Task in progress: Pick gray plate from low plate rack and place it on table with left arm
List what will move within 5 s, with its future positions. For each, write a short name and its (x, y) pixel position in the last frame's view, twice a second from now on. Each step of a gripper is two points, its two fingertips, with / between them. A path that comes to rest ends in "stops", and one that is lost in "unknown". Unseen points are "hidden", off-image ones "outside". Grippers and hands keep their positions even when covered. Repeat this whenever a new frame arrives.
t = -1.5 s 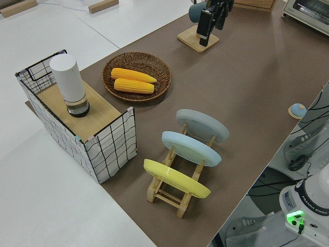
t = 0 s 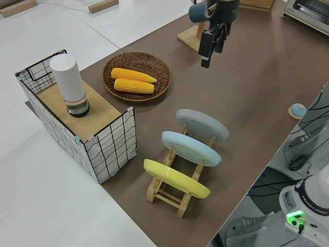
gray plate: (203, 126) (203, 126) (203, 126) (203, 126) (203, 126) (202, 122) (202, 115) (210, 96) (215, 84) (221, 72) (221, 80)
black robot gripper: (205, 66)/(218, 51) (199, 97)/(212, 86) (198, 105)/(208, 97) (198, 112)/(204, 106) (198, 119)/(200, 115) (197, 114)/(200, 110) (198, 108)/(200, 104) (203, 97)/(205, 93) (209, 88)/(211, 84) (215, 80)/(217, 76) (216, 89)/(218, 85)

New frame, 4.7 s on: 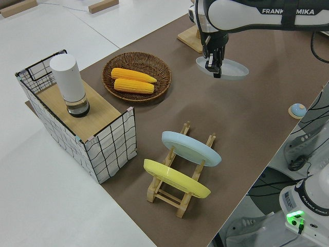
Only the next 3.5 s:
gray plate: (223, 68) (221, 87) (225, 92) (225, 94) stops
black robot gripper: (217, 77)/(218, 73) (215, 95)/(217, 91) (220, 101)/(222, 97) (213, 95)/(219, 88) (204, 87)/(214, 76) (206, 71)/(218, 58) (211, 53)/(225, 39) (214, 41)/(230, 26)

